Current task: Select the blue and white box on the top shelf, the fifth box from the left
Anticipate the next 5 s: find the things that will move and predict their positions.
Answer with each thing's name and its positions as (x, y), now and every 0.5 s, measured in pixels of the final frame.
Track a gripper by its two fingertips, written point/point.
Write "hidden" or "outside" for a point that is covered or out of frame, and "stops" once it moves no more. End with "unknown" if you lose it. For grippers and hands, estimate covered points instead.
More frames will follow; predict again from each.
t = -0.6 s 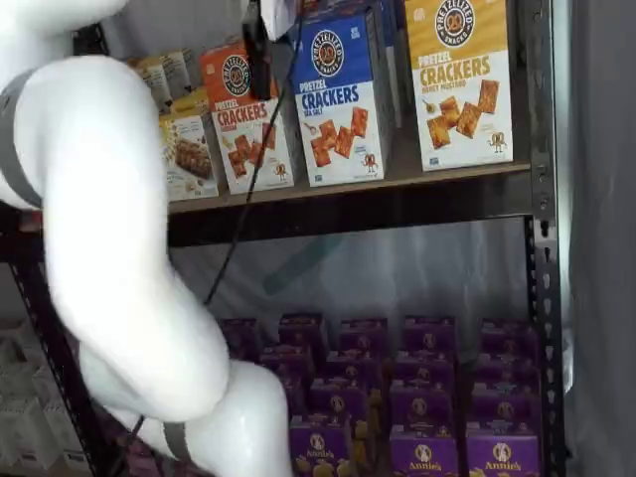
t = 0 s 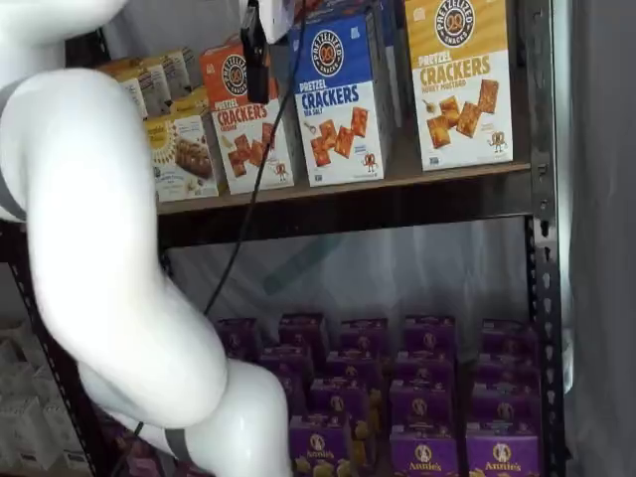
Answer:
robot gripper: (258, 101)/(265, 93) (266, 80)/(273, 72) (274, 59)/(281, 51) (285, 47)/(290, 40) (297, 50)/(302, 42) (302, 51)/(307, 44) (307, 52)/(312, 45) (314, 58)/(318, 49) (315, 66)/(319, 57) (312, 71)/(318, 62) (313, 72)/(319, 63)

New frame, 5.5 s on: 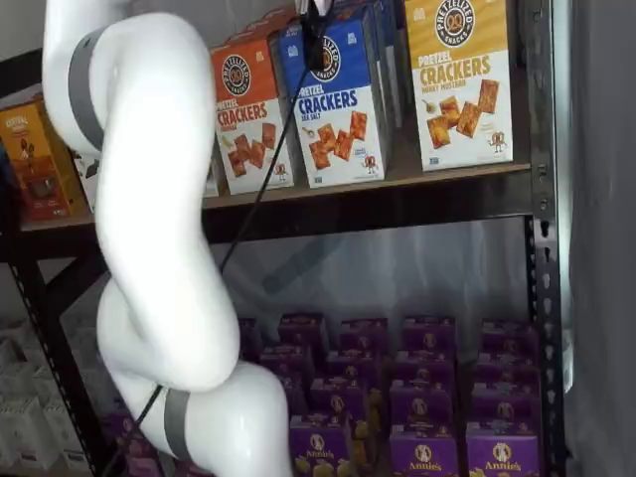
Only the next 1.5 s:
blue and white pretzel crackers box: (337, 100) (335, 100) (328, 105) (322, 114)
robot gripper: (314, 70)/(319, 62) (315, 66)/(320, 59) (307, 69)/(313, 63) (299, 77)/(306, 70)

